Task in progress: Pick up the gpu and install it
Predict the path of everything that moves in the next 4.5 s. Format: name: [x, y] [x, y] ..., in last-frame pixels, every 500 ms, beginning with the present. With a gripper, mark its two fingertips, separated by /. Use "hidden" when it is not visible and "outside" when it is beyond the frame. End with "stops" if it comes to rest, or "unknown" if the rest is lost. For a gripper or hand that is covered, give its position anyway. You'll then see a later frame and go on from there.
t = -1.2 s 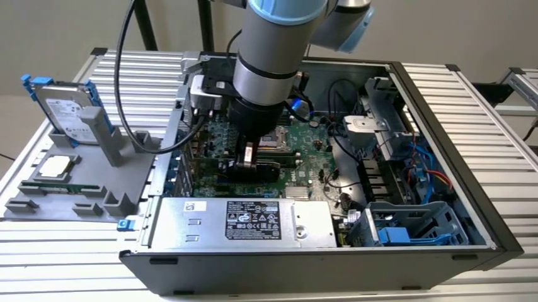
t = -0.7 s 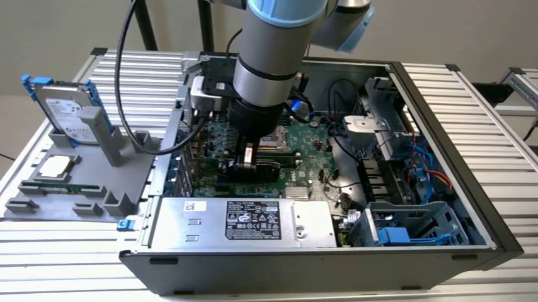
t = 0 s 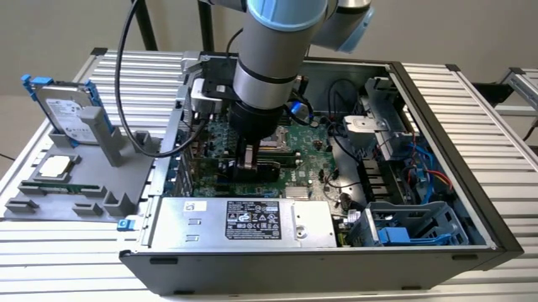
gripper: [242, 149]/[240, 188] [242, 143]/[240, 182] [242, 134]/[240, 174] [242, 128]/[240, 168] [240, 152]/[240, 152] stops

